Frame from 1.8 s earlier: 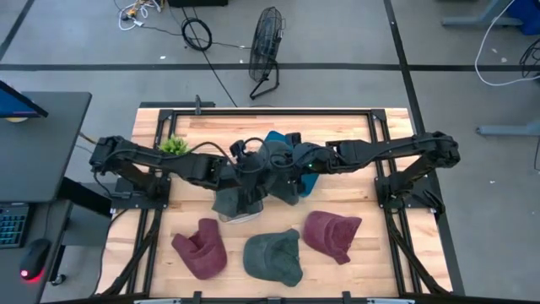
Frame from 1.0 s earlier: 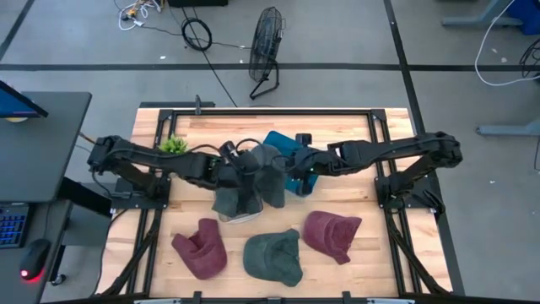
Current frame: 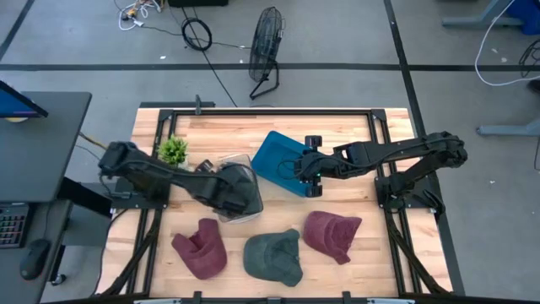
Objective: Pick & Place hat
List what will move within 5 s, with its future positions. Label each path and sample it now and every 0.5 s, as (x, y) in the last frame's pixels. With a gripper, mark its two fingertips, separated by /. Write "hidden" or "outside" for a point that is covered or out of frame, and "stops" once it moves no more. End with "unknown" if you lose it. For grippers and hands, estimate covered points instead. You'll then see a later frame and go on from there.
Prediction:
dark green cap: (273, 257) (273, 257) (273, 257) (273, 257) (273, 257) (273, 257) (273, 257) (273, 257) (277, 239) (282, 216) (284, 196)
robot's left gripper: (226, 180)/(226, 181) (230, 190)/(231, 190) (223, 189)/(228, 196) (228, 192)/(234, 201) (226, 203)/(231, 212) (229, 223)/(234, 232) (234, 218)/(239, 227) (235, 217)/(240, 226) (237, 219)/(242, 228) (270, 204)/(275, 213) (285, 183)/(289, 193)
robot's right gripper: (296, 170)/(296, 160) (296, 170)/(296, 160) (296, 170)/(296, 160) (298, 174)/(298, 164) (325, 197)/(323, 187) (332, 219)/(331, 208) (303, 244)/(300, 235) (291, 239)/(289, 230) (294, 235)/(294, 234) (297, 198)/(297, 197) (295, 181)/(295, 181)

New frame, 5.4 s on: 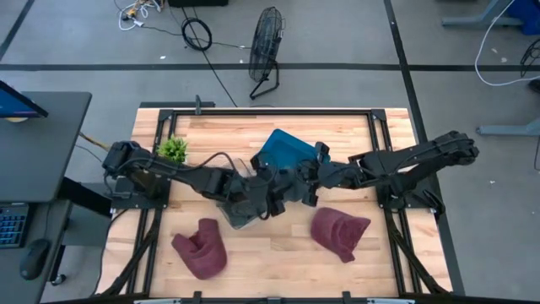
dark green cap: (240, 193) (240, 193) (240, 193) (240, 193) hidden hidden hidden hidden (240, 192) (240, 187) (241, 181)
dark green cap: (282, 185) (281, 187) (276, 187) (245, 186) (230, 196) (234, 201) (239, 199) (240, 198) (242, 197) (245, 193) (245, 190)
clear plastic bin: (238, 193) (238, 193) (238, 193) (238, 193) (238, 193) (239, 192) (240, 192) (240, 192) (240, 192) (241, 186) (241, 181)
robot's left gripper: (287, 170)/(292, 183) (288, 162)/(292, 171) (284, 166)/(285, 167) (245, 168)/(245, 170) (246, 182)/(246, 183) (257, 183)/(256, 185) (258, 171)/(256, 178) (259, 165)/(259, 176) (234, 216)/(234, 217) (224, 206)/(224, 206) (231, 186)/(231, 186)
robot's right gripper: (292, 173)/(292, 172) (291, 175)/(291, 175) (296, 173)/(297, 167) (304, 170)/(307, 157) (303, 170)/(306, 158) (301, 179)/(302, 167) (296, 184)/(296, 178) (280, 194)/(280, 194) (273, 203)/(273, 203) (264, 214)/(264, 214) (261, 200)/(261, 200)

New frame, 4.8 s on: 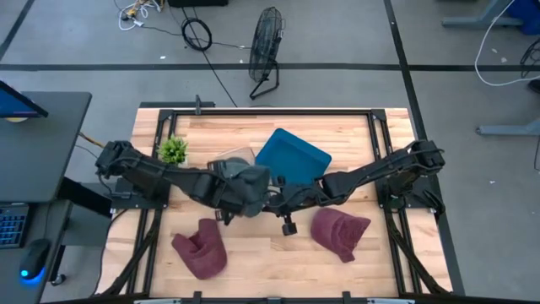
dark green cap: (246, 189) (244, 191) (241, 189) (241, 189) (238, 188) (234, 187) (235, 186) (239, 184) (243, 182) (244, 180) (243, 177)
robot's left gripper: (229, 188)/(229, 188) (231, 193)/(231, 193) (231, 168)/(237, 176) (234, 173)/(241, 181) (234, 179)/(235, 180) (237, 175)/(237, 175) (235, 177)/(235, 177) (243, 174)/(242, 177) (243, 168)/(245, 178) (226, 185)/(226, 185) (239, 176)/(239, 176)
robot's right gripper: (262, 210)/(262, 210) (266, 181)/(266, 181) (280, 172)/(281, 164) (286, 173)/(287, 163) (288, 173)/(288, 164) (288, 173)/(289, 164) (288, 173)/(289, 164) (281, 183)/(281, 176) (269, 179)/(269, 179) (265, 173)/(265, 173) (261, 181)/(261, 181)

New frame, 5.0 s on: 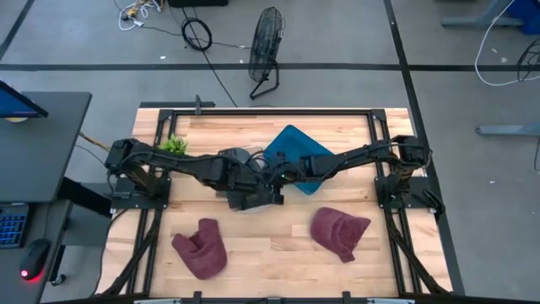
robot's left gripper: (239, 176)/(239, 176) (242, 176)/(242, 176) (238, 183)/(238, 183) (238, 186)/(238, 186) (245, 188)/(245, 188) (227, 182)/(227, 182) (235, 192)/(235, 192) (230, 195)/(230, 195) (238, 189)/(238, 189) (242, 192)/(243, 193) (242, 183)/(245, 192)
robot's right gripper: (261, 181)/(261, 181) (259, 183)/(259, 183) (264, 187)/(264, 187) (265, 188)/(265, 188) (254, 186)/(254, 186) (249, 185)/(249, 185) (251, 191)/(251, 191) (257, 189)/(257, 189) (293, 179)/(293, 179) (336, 209)/(335, 204) (346, 232)/(342, 220)

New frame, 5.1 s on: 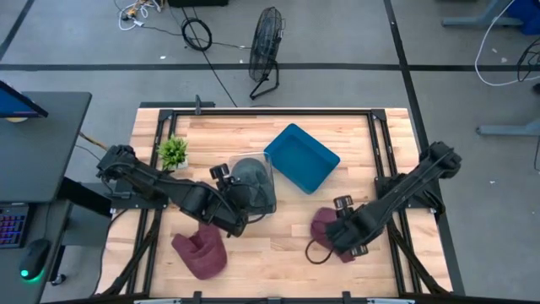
maroon cap: (339, 232) (340, 231) (340, 215) (321, 162) (311, 160) (301, 158) stops
maroon cap: (201, 250) (201, 250) (201, 250) (201, 250) (201, 250) (201, 250) (201, 250) (201, 250) (201, 250) (203, 256) (211, 266)
robot's left gripper: (242, 183)/(245, 192) (242, 183)/(245, 192) (242, 183)/(245, 192) (244, 180)/(247, 189) (244, 180)/(248, 189) (244, 180)/(247, 189) (241, 182)/(245, 191) (210, 222)/(215, 228) (202, 244)/(208, 249) (203, 252)/(206, 256) (211, 274)/(211, 274)
robot's right gripper: (345, 233)/(341, 221) (340, 230)/(336, 221) (346, 213)/(346, 212) (328, 146)/(328, 146) (312, 145)/(312, 145) (308, 150)/(308, 149) (312, 156)/(312, 149) (305, 171)/(305, 162) (300, 181)/(300, 172) (293, 185)/(293, 175) (280, 217)/(276, 208)

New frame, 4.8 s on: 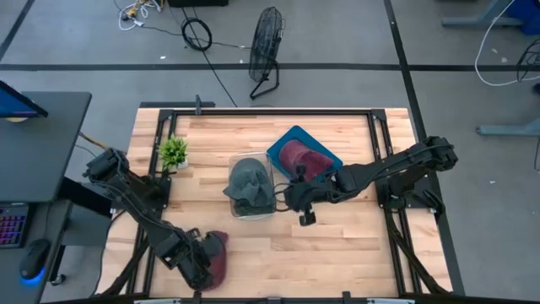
maroon cap: (205, 260) (221, 274) (249, 247) (255, 239) (258, 237) (262, 238) (263, 236) (290, 210) (304, 157) stops
robot's left gripper: (208, 264)/(208, 264) (209, 285)/(209, 286) (235, 259)/(235, 259) (244, 243)/(244, 243) (246, 244)/(246, 244) (252, 241)/(250, 242) (258, 232)/(255, 239) (264, 222)/(262, 231) (264, 212)/(263, 220) stops
robot's right gripper: (286, 200)/(285, 190) (274, 227)/(268, 217) (266, 240)/(260, 231) (255, 225)/(251, 215) (262, 216)/(258, 207) (261, 213)/(261, 212) (265, 209)/(265, 209) (304, 193)/(304, 192) (324, 140)/(324, 139) (320, 146)/(321, 145) (325, 155)/(327, 148)

